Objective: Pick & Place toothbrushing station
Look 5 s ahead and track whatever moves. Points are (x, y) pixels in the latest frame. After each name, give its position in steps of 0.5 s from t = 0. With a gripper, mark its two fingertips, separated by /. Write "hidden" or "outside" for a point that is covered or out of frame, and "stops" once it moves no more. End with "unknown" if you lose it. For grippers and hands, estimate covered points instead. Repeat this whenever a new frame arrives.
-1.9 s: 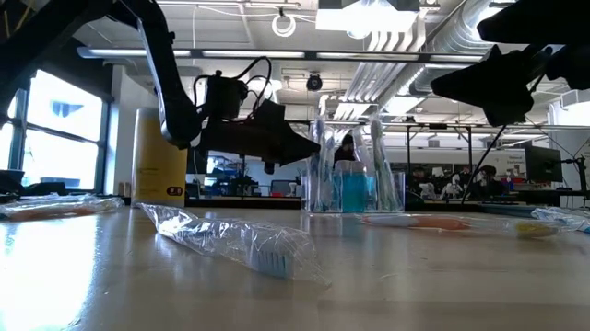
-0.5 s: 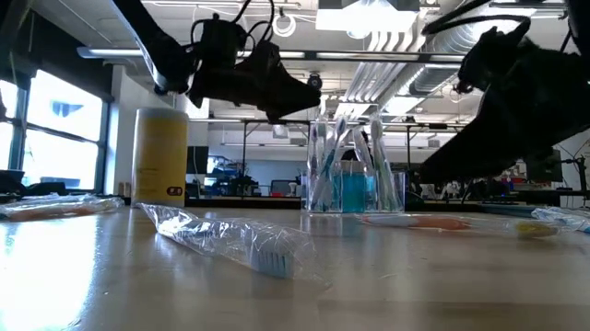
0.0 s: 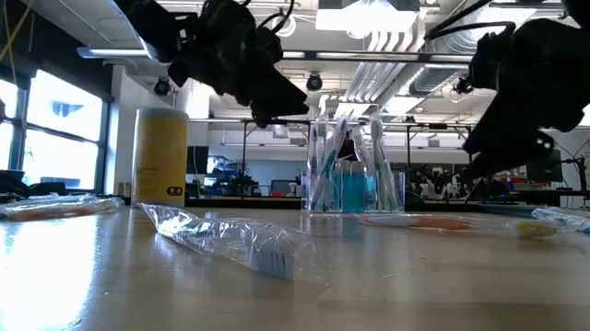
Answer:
wrapped blue toothbrush: (570, 220) (570, 220) (570, 220) (570, 220) (571, 220) (570, 220) (546, 221) (516, 219) (479, 173) (441, 116) (405, 62)
wrapped blue and white toothbrush: (579, 222) (579, 222) (579, 222) (579, 222) (580, 222) (579, 222) (558, 222) (528, 222) (514, 221) (504, 220) (496, 220)
robot's left gripper: (307, 110)/(305, 99) (290, 105)/(280, 86) (288, 105)/(278, 87) (290, 110)/(280, 95) (282, 129)/(272, 115) (280, 136)/(270, 123) (280, 136)/(269, 123) (281, 139)/(271, 126) (281, 175)/(272, 165) (285, 171)/(276, 159) (277, 138)/(257, 117)
robot's right gripper: (463, 152)/(464, 176) (564, 136)/(587, 174) (577, 165)/outside (529, 186)/(572, 199) (531, 207)/(579, 212) (538, 231)/(576, 227) (512, 229)/(539, 226) (479, 222)/(496, 224) (488, 222)/(489, 222) (456, 167)/(456, 168) (386, 44)/(387, 45)

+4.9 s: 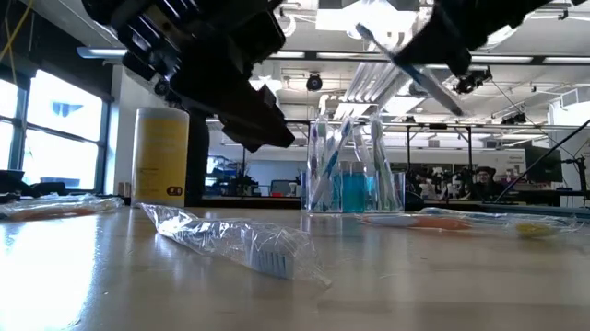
wrapped blue toothbrush: (410, 70) (384, 32) (399, 41) (404, 54) (386, 100) (380, 148) (381, 159) (380, 162) stops
wrapped teal toothbrush: (330, 164) (330, 164) (330, 164) (330, 164) (330, 164) (330, 164) (331, 164) (337, 164) (343, 164) stops
robot's left gripper: (285, 145)/(270, 127) (250, 93)/(214, 61) (282, 54)/(263, 15) (304, 51)/(300, 15) (298, 64)/(295, 29) (297, 66)/(294, 32) (294, 73)/(292, 39) (292, 75)/(290, 42) (292, 76)/(290, 42) (286, 86)/(285, 54) (264, 88)/(271, 71)
robot's right gripper: (395, 67)/(396, 67) (368, 12)/(368, 13) (400, 18)/(400, 19) (398, 39)/(398, 40) (376, 94)/(376, 94) (373, 134)/(373, 134) (373, 151)/(373, 151) (377, 163)/(378, 164) (377, 154)/(381, 157) (374, 126)/(379, 132) (388, 51)/(382, 64)

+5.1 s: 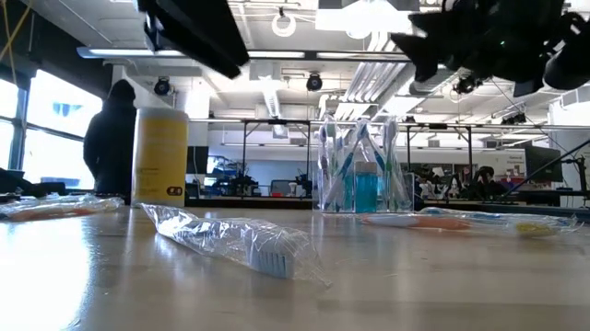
wrapped orange toothbrush: (63, 209) (63, 209) (63, 209) (63, 209) (63, 209) (63, 209) (64, 210) (67, 210) (69, 210) (91, 207) (130, 192)
robot's left gripper: (240, 78)/(248, 67) (143, 85)/(154, 88) (126, 110)/(138, 117) (92, 149)/(101, 160) (83, 195)/(93, 203) (86, 194)/(97, 202) (68, 212)/(82, 219) (71, 217)/(83, 224) (77, 222)/(79, 223) (110, 209)/(110, 209) (164, 177)/(164, 178)
robot's right gripper: (404, 22)/(389, 39) outside outside/(418, 8) outside/(427, 14) outside/(425, 23) outside/(426, 29) (463, 3)/(426, 36) stops

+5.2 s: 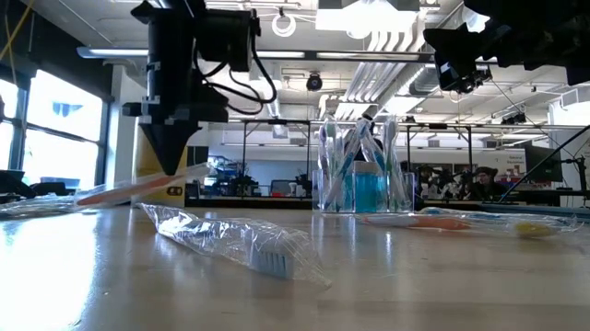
wrapped orange toothbrush: (144, 186) (182, 157) (255, 101) (320, 67) (336, 79) (339, 110) (337, 147) (333, 157) stops
robot's left gripper: (169, 173)/(170, 173) (202, 143)/(202, 143) (258, 92)/(258, 92) (324, 50)/(324, 50) (335, 59)/(335, 59) (338, 92)/(338, 92) (339, 122)/(339, 122) (325, 151)/(325, 151) (314, 161)/(314, 161) (315, 107)/(315, 107) (275, 131)/(275, 131)
robot's right gripper: (462, 3)/(426, 35) (462, 3)/(425, 35) outside/(440, 16) outside outside outside outside outside outside outside outside/(470, 21)

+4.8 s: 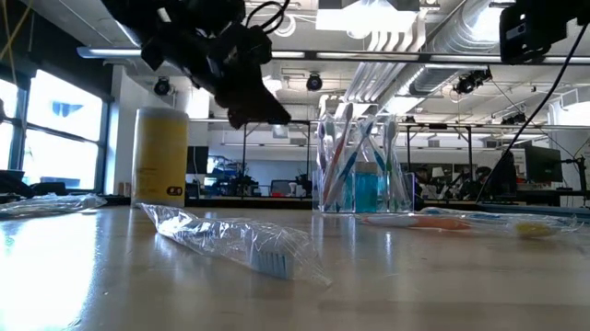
wrapped blue and white toothbrush: (496, 220) (496, 220) (496, 220) (496, 220) (495, 220) (494, 220) (481, 178) (468, 137) (410, 97) (396, 93) (391, 131)
robot's left gripper: (290, 119)/(290, 119) (254, 132)/(254, 132) (247, 125)/(247, 125) (251, 122)/(251, 122) (247, 130)/(247, 130) (242, 165)/(242, 165) (242, 165)/(242, 165) (242, 165)/(242, 165) (236, 163)/(236, 163) stops
robot's right gripper: outside (446, 40)/(439, 51) (447, 142)/(454, 145) (452, 183)/(465, 183) (452, 215)/(465, 209) (464, 227)/(467, 224) (499, 218)/(499, 218) (436, 126)/(436, 126) (398, 77)/(398, 77) (388, 74)/(388, 74) (376, 103)/(376, 103)

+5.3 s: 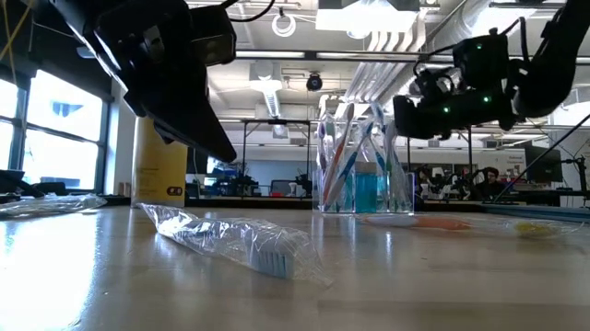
wrapped blue and white toothbrush: (388, 154) (398, 162) stops
robot's left gripper: (232, 160)/(232, 160) (237, 158)/(237, 158) (244, 154)/(244, 154) (236, 159)/(236, 159) (229, 161)/(229, 161) (189, 68)/(189, 68) (216, 89)/(215, 88) (223, 104)/(210, 73) (217, 102)/(194, 69) (205, 173)/(174, 167) (223, 175)/(195, 173)
robot's right gripper: (380, 129)/(381, 129) (400, 145)/(401, 145) (399, 153)/(400, 154) (393, 145)/(404, 149) (391, 84)/(394, 93) (410, 49)/(402, 63) (410, 60)/(404, 73) (410, 63)/(404, 77) (414, 59)/(405, 76) (417, 65)/(406, 82) (417, 65)/(406, 83)

